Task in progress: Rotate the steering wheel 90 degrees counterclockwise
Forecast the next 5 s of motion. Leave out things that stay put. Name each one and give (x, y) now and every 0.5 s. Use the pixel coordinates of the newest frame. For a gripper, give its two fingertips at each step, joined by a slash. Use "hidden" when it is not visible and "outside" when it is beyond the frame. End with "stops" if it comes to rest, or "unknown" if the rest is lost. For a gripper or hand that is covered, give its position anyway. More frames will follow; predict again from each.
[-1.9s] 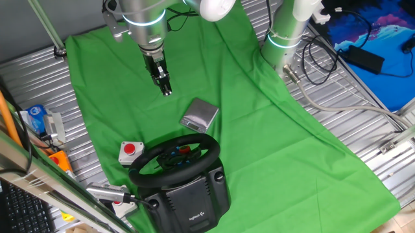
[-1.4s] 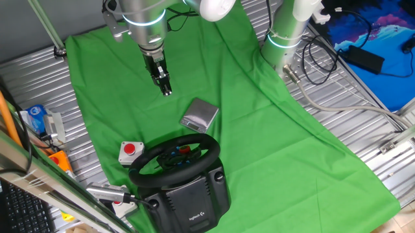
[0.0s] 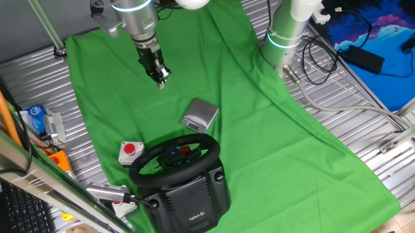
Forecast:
gripper: (161, 87)/(161, 86) (161, 86)/(161, 86) (161, 86)/(161, 86) (160, 89)/(160, 89) (161, 100)/(161, 100) (164, 115)/(164, 115) (168, 119)/(168, 119) stops

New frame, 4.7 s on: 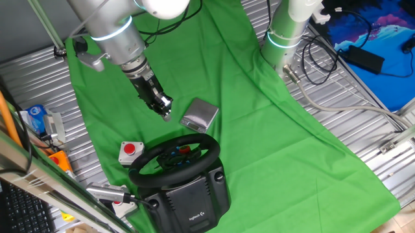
gripper: (168, 119)/(168, 119) (168, 119)/(168, 119) (171, 121)/(171, 121) (179, 131)/(179, 131) (184, 139)/(184, 139) (187, 144)/(187, 144) stops

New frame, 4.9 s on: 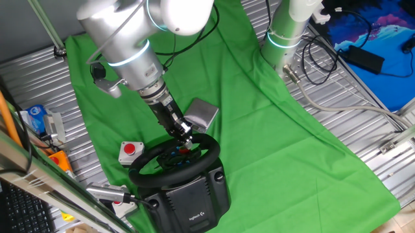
gripper: (189, 145)/(189, 145) (196, 146)/(196, 146) (199, 148)/(199, 148) (202, 149)/(202, 149) (202, 150)/(202, 150) (202, 150)/(202, 150) (202, 151)/(202, 151) (201, 151)/(201, 151) (200, 152)/(200, 152) (197, 151)/(197, 151) (200, 148)/(200, 148)

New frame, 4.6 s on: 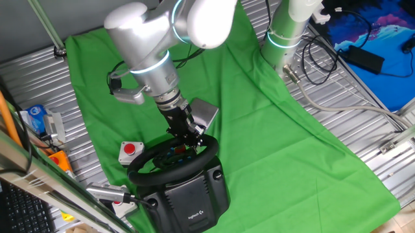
gripper: (197, 150)/(197, 150) (200, 147)/(200, 147) (193, 144)/(193, 144) (175, 146)/(175, 146) (171, 147)/(171, 147) (171, 147)/(171, 147) (171, 147)/(171, 147) (171, 147)/(171, 147) (171, 147)/(171, 147) (171, 147)/(171, 147) (174, 156)/(174, 156)

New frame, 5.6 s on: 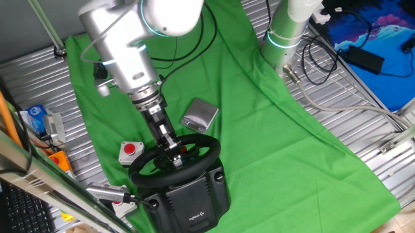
gripper: (181, 166)/(181, 166) (184, 166)/(184, 166) (188, 166)/(188, 166) (189, 165)/(189, 165) (190, 163)/(190, 163) (192, 162)/(192, 162) (194, 162)/(194, 162) (195, 161)/(195, 161) (196, 159)/(196, 159) stops

